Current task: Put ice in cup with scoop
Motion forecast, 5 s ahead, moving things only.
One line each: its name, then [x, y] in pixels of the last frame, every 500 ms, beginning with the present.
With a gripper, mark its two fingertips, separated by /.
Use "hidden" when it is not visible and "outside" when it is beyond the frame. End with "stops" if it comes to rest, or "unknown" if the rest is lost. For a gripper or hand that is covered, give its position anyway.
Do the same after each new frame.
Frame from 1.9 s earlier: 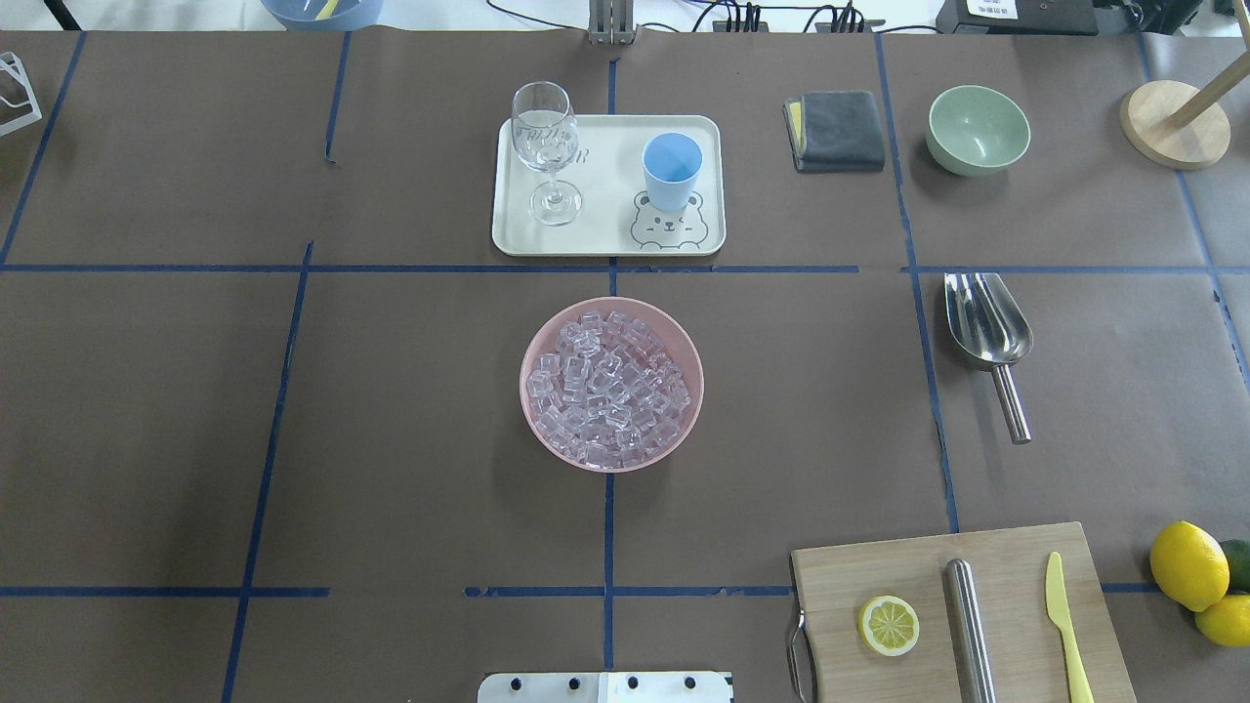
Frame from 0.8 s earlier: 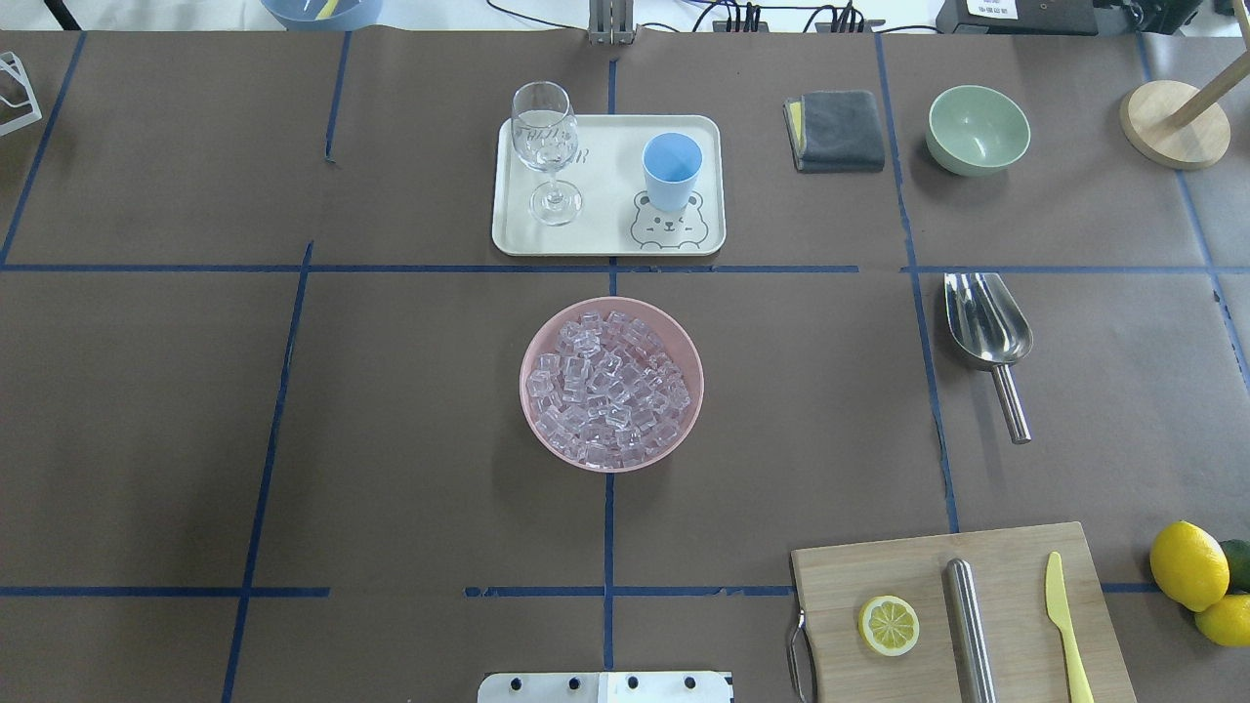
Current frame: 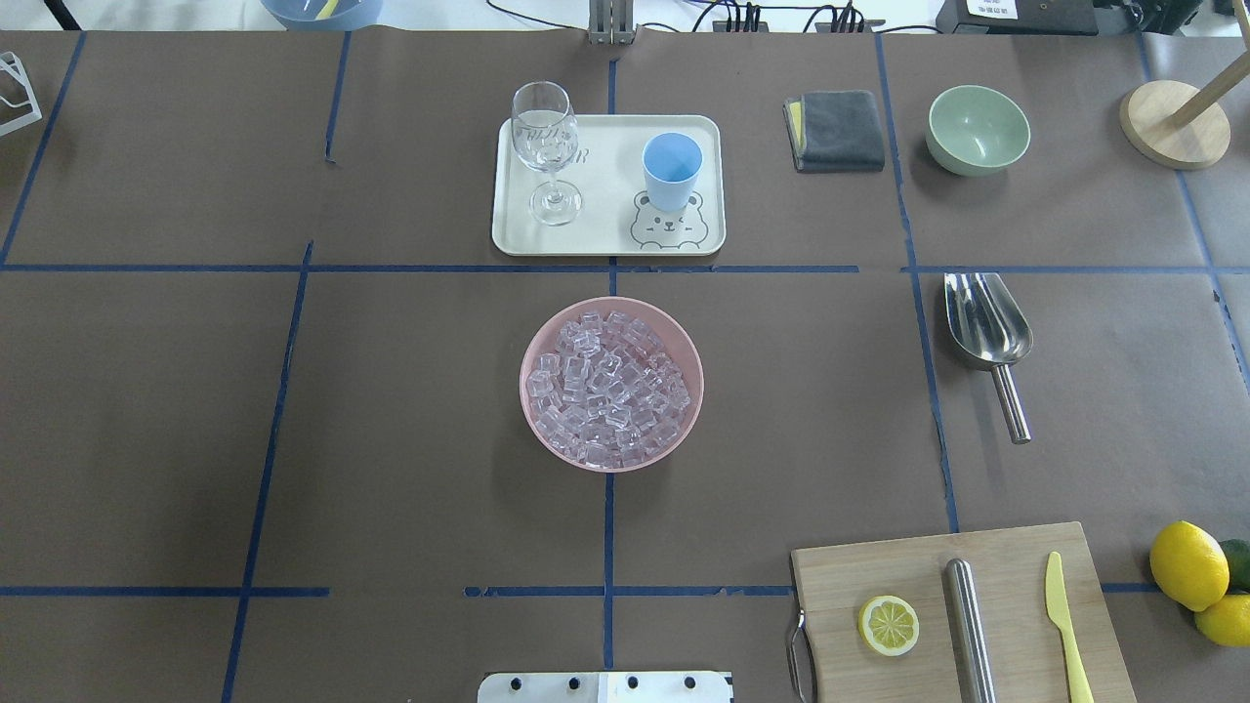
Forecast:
robot's left gripper: outside outside outside/[1, 224] [160, 243]/[173, 309] [316, 288]/[316, 355] [439, 339]/[436, 408] [506, 364]/[506, 433] [522, 378]/[523, 447] stops
robot's right gripper: outside outside outside outside outside [1220, 286]/outside [1172, 286]/[1244, 272] [1116, 297]/[1194, 290] [1038, 362]/[1118, 360] [982, 412]/[1056, 412] [971, 430]/[1031, 428]

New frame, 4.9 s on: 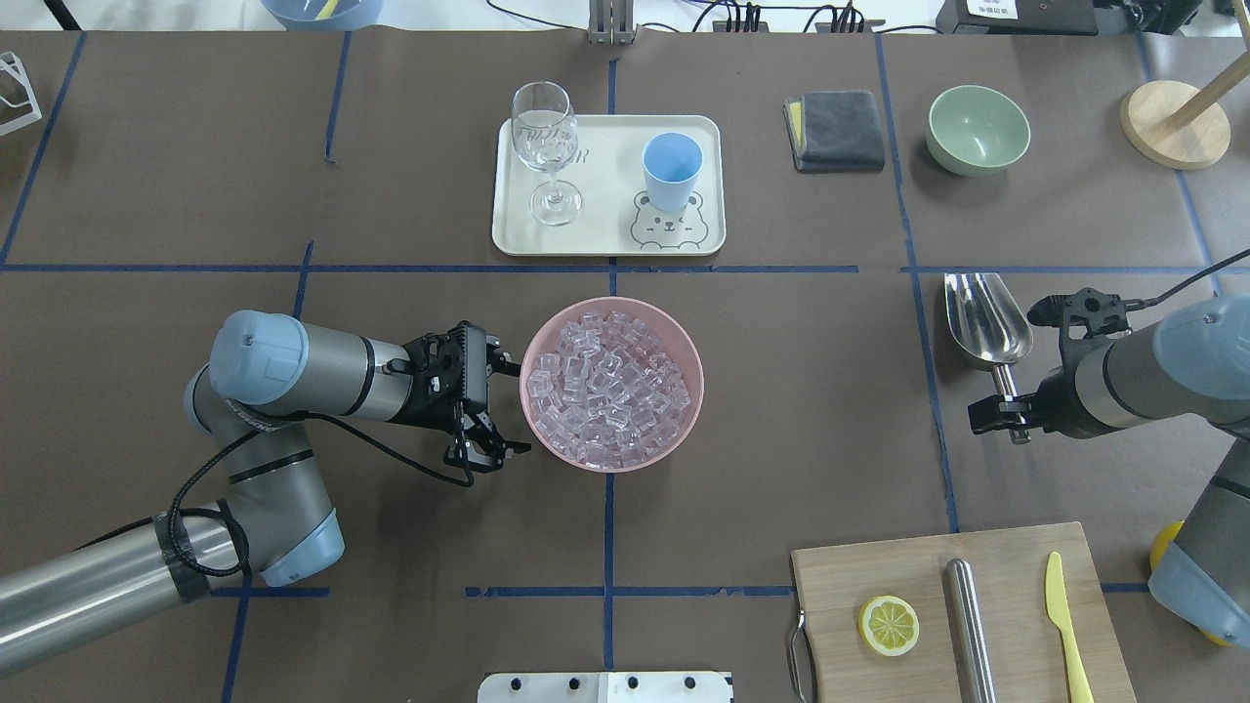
metal scoop: [990, 344] [990, 341] [990, 338] [995, 332] [992, 313] [934, 320] [861, 313] [793, 318] [744, 353] [732, 414] [719, 430]
robot's right gripper: [973, 427]/[1038, 425] [985, 438]/[1012, 437] [1001, 431]/[1021, 430] [1005, 424]/[1022, 423] [1005, 406]/[1022, 405] [982, 411]/[997, 403] [961, 382]/[969, 366] [895, 373]/[904, 355] [857, 406]/[866, 386] [841, 449]/[850, 428] [821, 468]/[830, 448]

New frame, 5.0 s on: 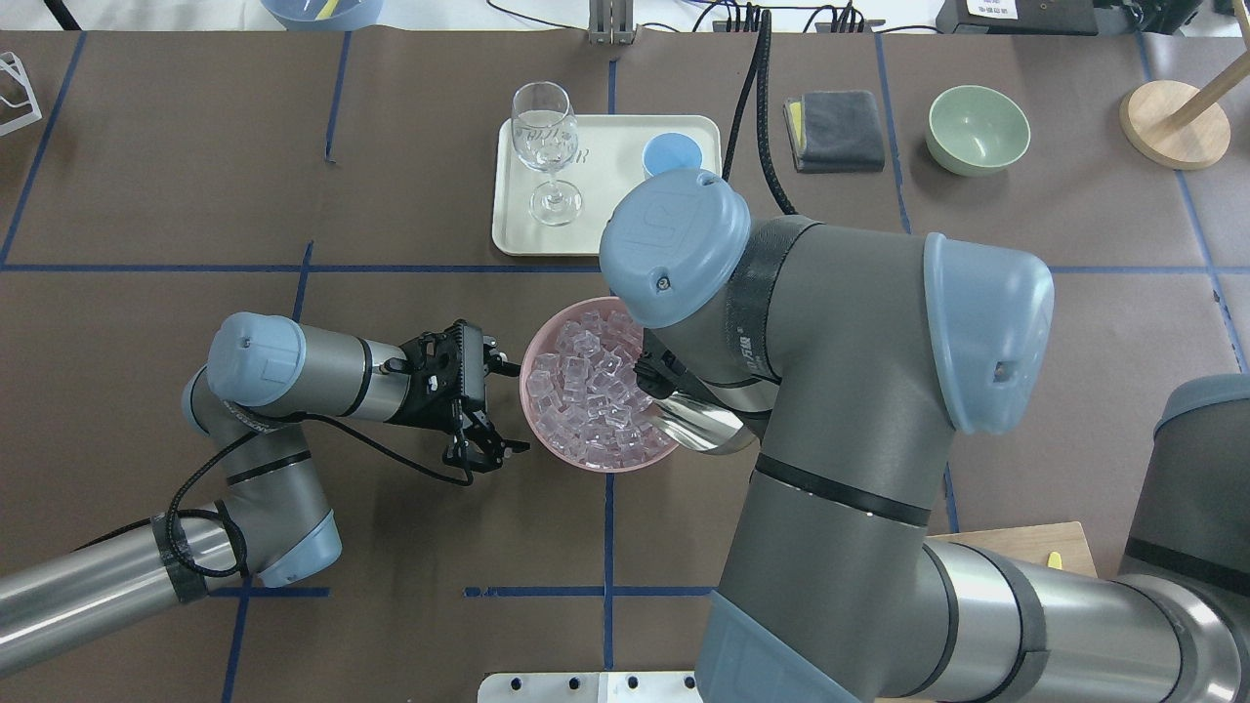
metal scoop: [719, 430] [669, 437] [645, 430] [627, 422] [620, 413] [621, 400] [618, 388] [648, 324] [686, 243] [722, 168] [735, 165]
robot's right gripper: [821, 468]/[830, 448] [782, 471]/[791, 451] [747, 463]/[755, 444] [725, 462]/[734, 444] [716, 459]/[724, 442] [730, 465]/[739, 449] [731, 461]/[741, 444] [752, 412]/[763, 395] [789, 317]/[803, 303] [795, 245]/[809, 233] [825, 240]/[838, 226]

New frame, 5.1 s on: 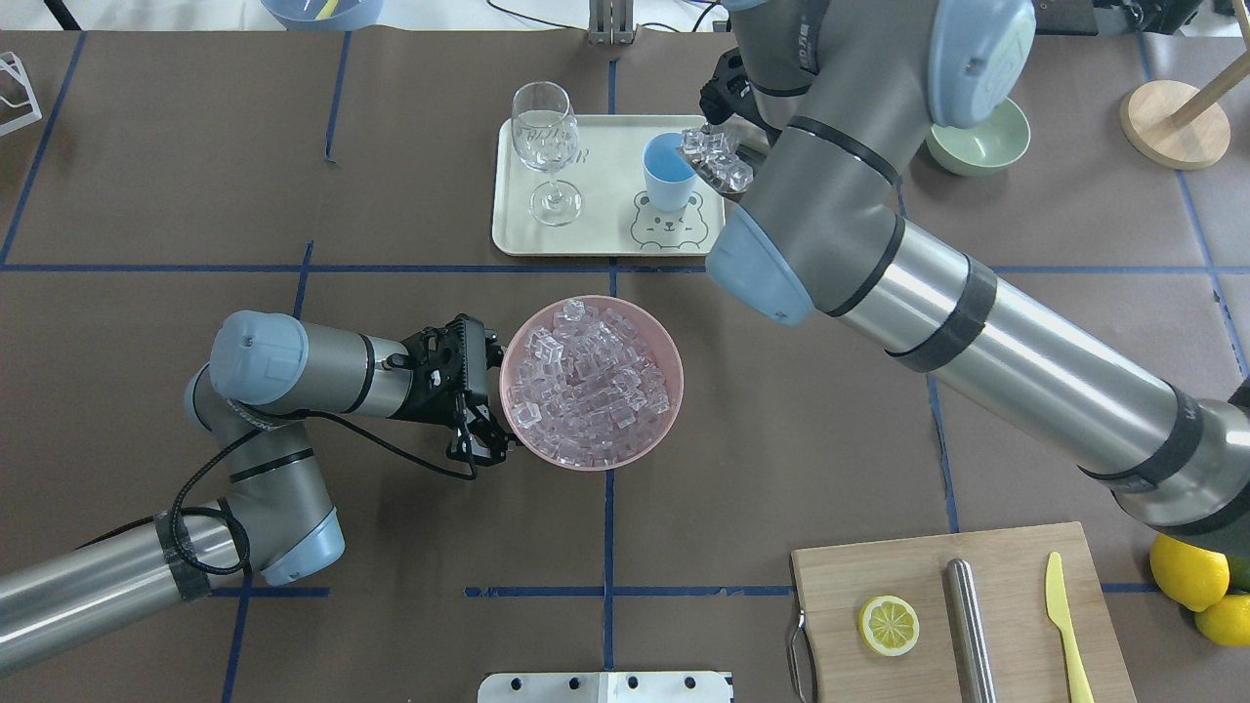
metal scoop: [738, 164] hidden hidden hidden hidden hidden [885, 152] [947, 238] [1008, 325] [992, 373] [987, 390]
robot's right gripper: [826, 236]/[839, 223] [823, 224]/[837, 210] [823, 211]/[836, 195] [831, 204]/[844, 188] [832, 192]/[844, 175] [863, 166]/[881, 153] [946, 245]/[966, 238] [1020, 332]/[1040, 330] [1014, 426]/[1032, 427] [994, 478]/[1012, 478] [991, 487]/[1010, 487]

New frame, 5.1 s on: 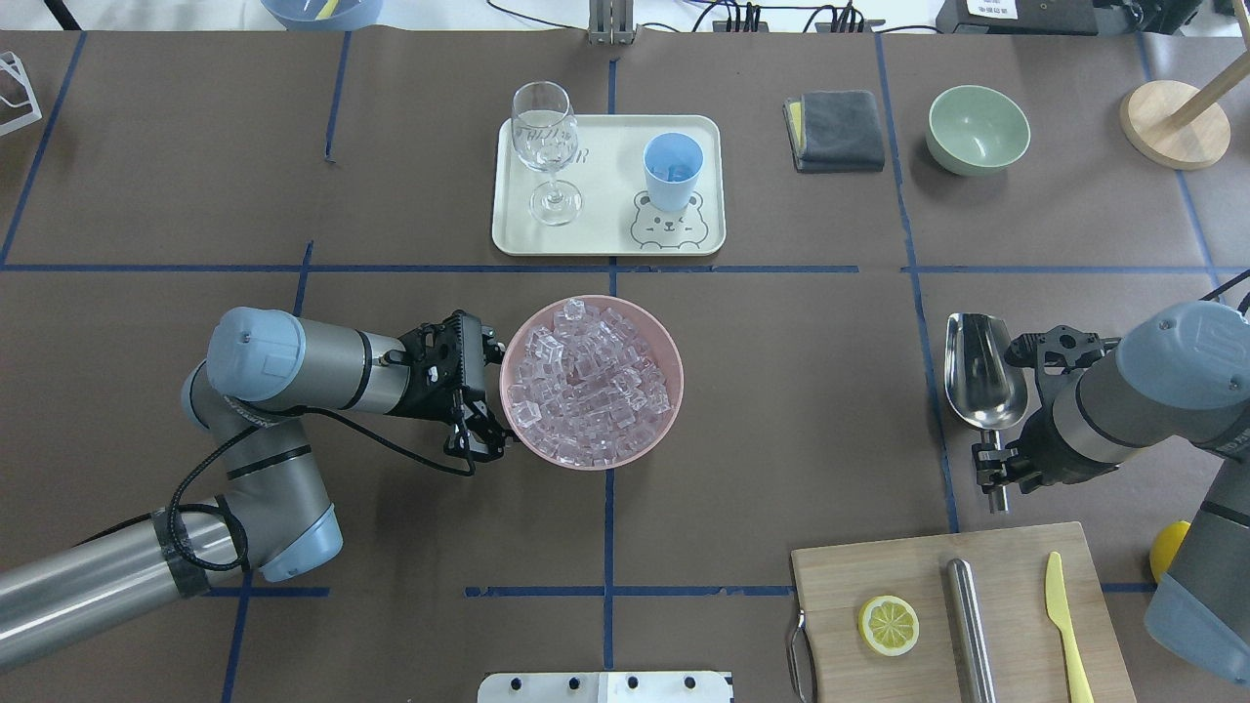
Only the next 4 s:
robot's left gripper: [516, 368]/[521, 436] [513, 366]/[518, 434] [492, 331]/[500, 398] [386, 241]/[402, 305] [139, 138]/[176, 190] outside outside outside outside
robot's right gripper: [986, 486]/[1013, 486] [954, 459]/[1031, 459] [1020, 365]/[1097, 356] [1197, 313]/outside outside outside outside outside outside

